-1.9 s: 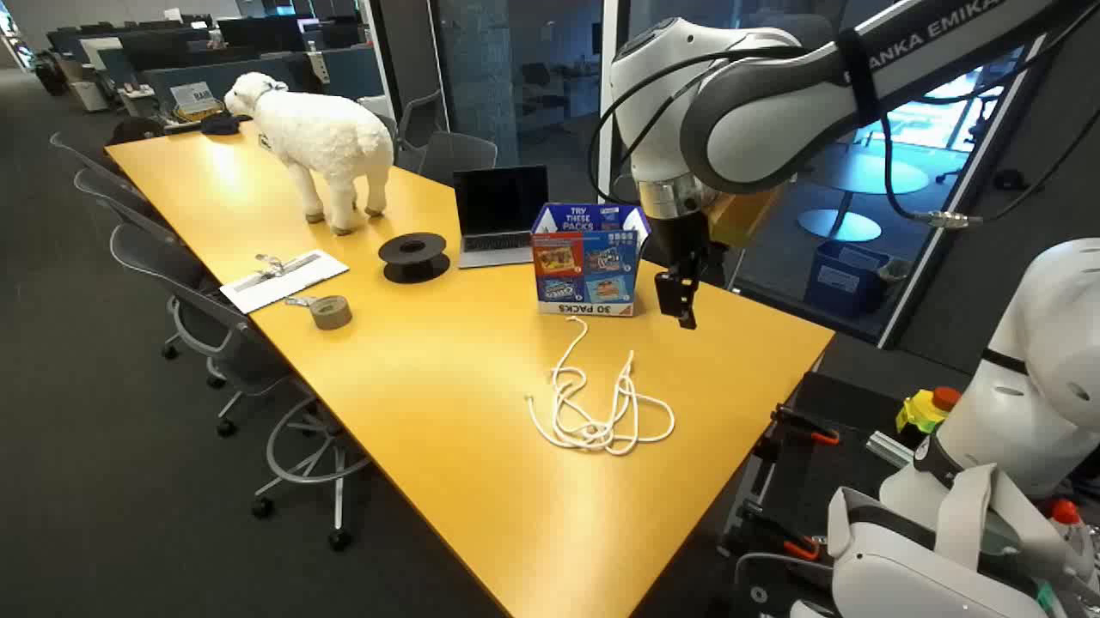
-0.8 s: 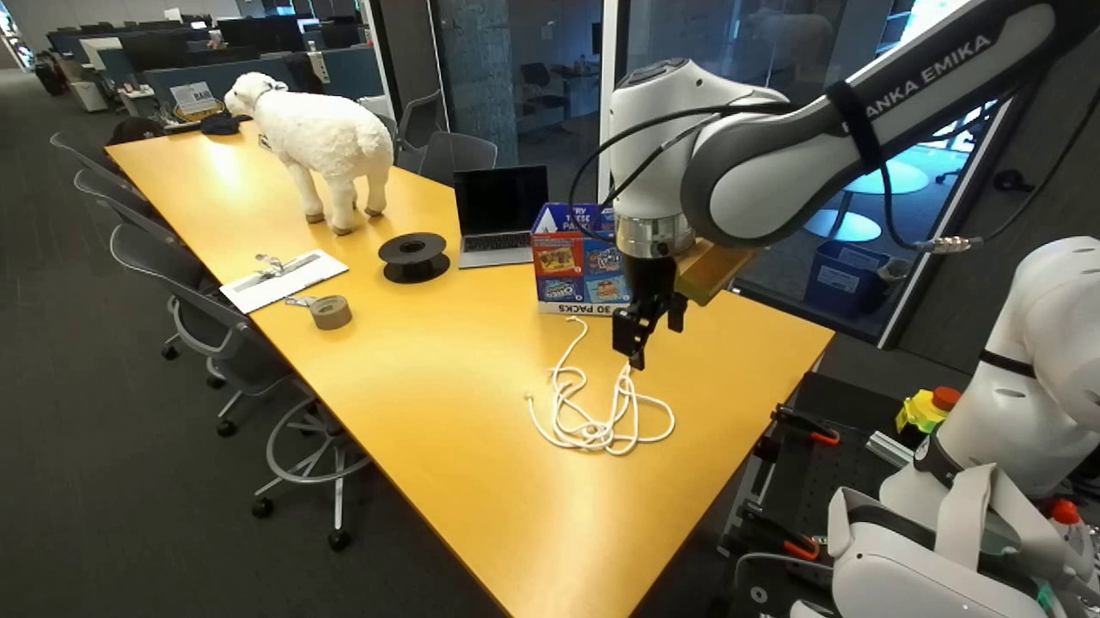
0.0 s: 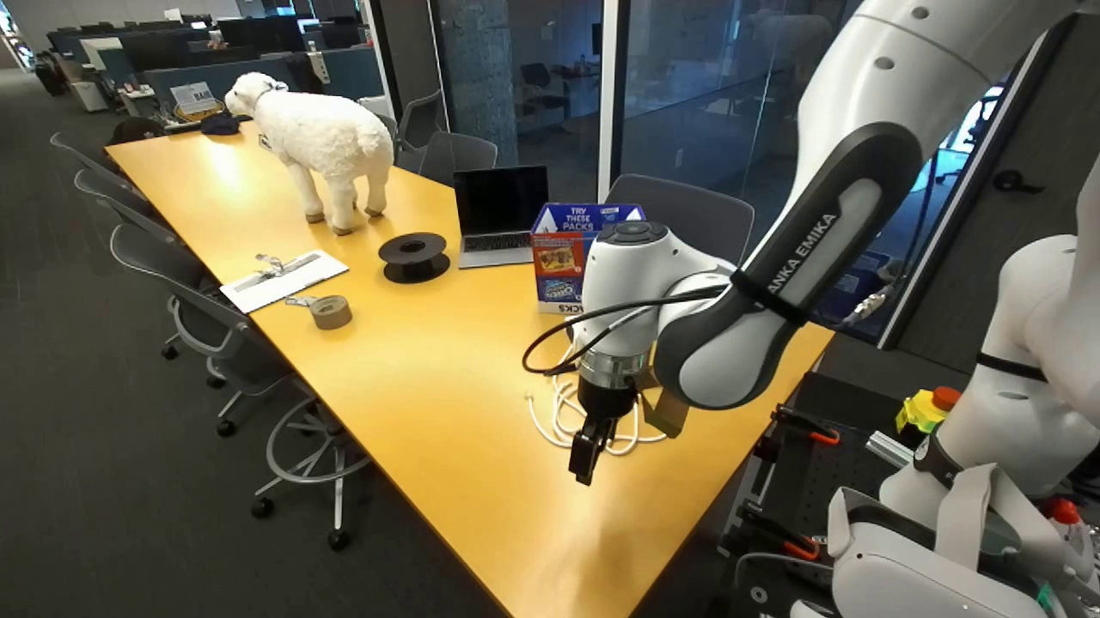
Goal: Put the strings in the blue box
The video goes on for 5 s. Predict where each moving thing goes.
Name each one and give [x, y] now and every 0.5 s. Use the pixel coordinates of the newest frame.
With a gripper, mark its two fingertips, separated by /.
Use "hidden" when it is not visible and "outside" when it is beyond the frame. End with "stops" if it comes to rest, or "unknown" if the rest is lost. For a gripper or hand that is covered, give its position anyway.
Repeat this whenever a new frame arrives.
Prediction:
white rope: [595, 407] [595, 407] [595, 407] [595, 407] [595, 407] [595, 407] [595, 406] [593, 401] [576, 381] [559, 315] [544, 234]
gripper: [606, 437]/[585, 479] [593, 438]/[582, 478] [593, 409]/[585, 443] [605, 414]/[600, 448] [602, 416]/[599, 451] [599, 414]/[597, 449] [596, 415]/[595, 443] [592, 425]/[591, 433] [580, 400]/[579, 405] [521, 285]/[519, 289] [484, 163]/[480, 167]

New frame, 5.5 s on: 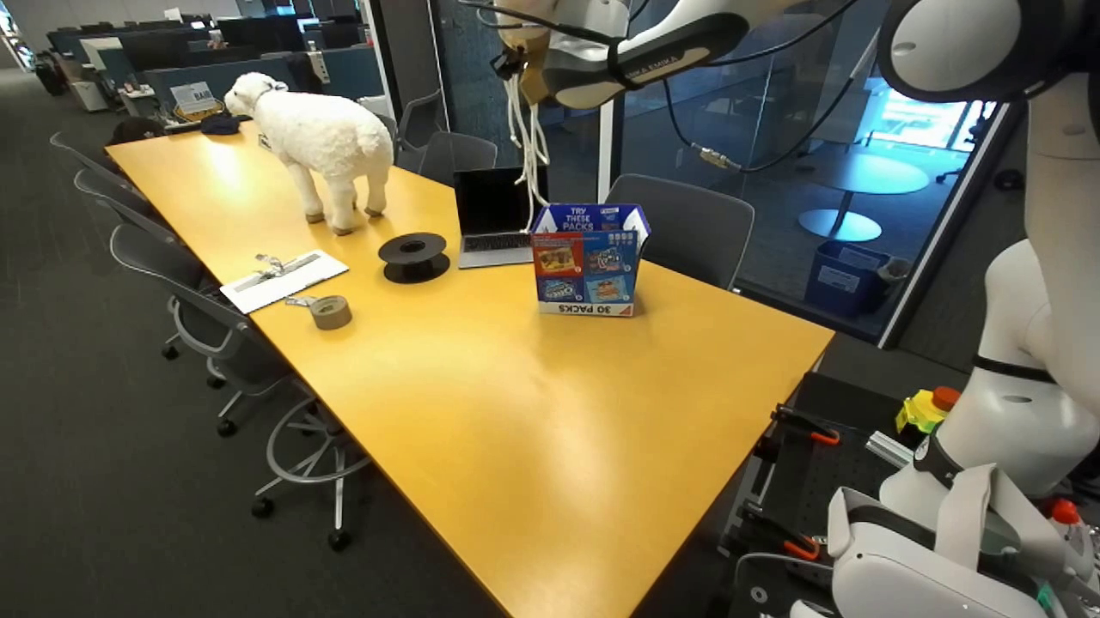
white rope: [528, 148] [553, 148] [579, 148] [603, 148] [593, 151] [587, 156] [579, 166] hidden hidden hidden hidden
gripper: [528, 62]/[523, 65] [588, 33]/[583, 37] [611, 55]/[606, 59] [611, 62]/[606, 66] [603, 62]/[597, 66] [599, 63]/[593, 66] [609, 59]/[582, 71] [617, 55]/[576, 72] [616, 75]/[574, 93] [658, 89]/[612, 109] [709, 91]/[664, 102]

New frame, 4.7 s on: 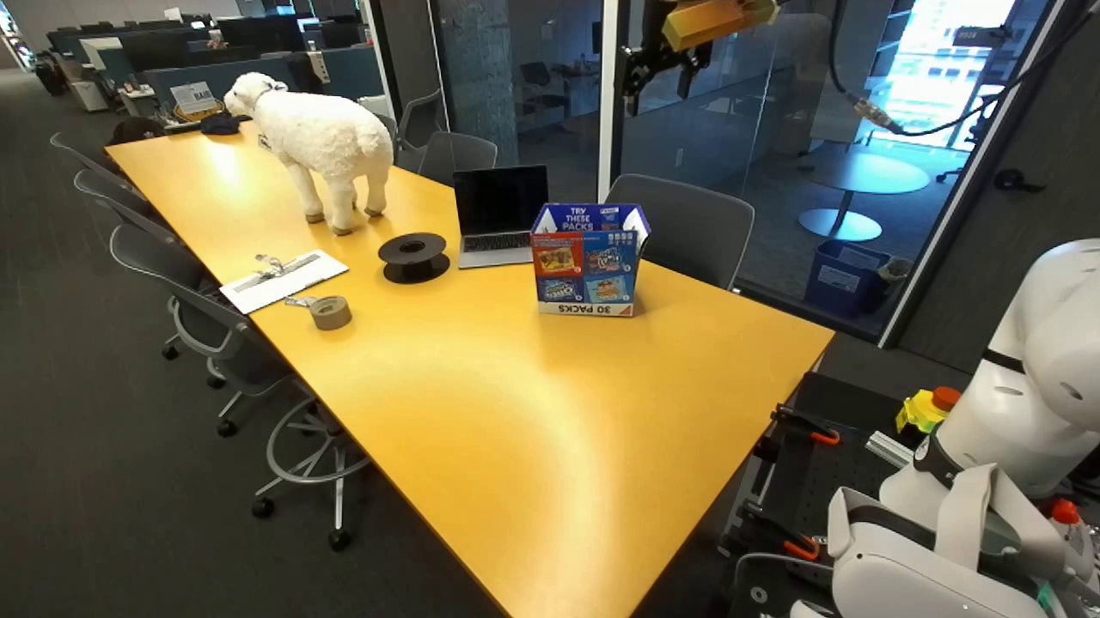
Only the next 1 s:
gripper: [681, 93]/[634, 111] [741, 110]/[702, 120] [798, 168]/[777, 191]

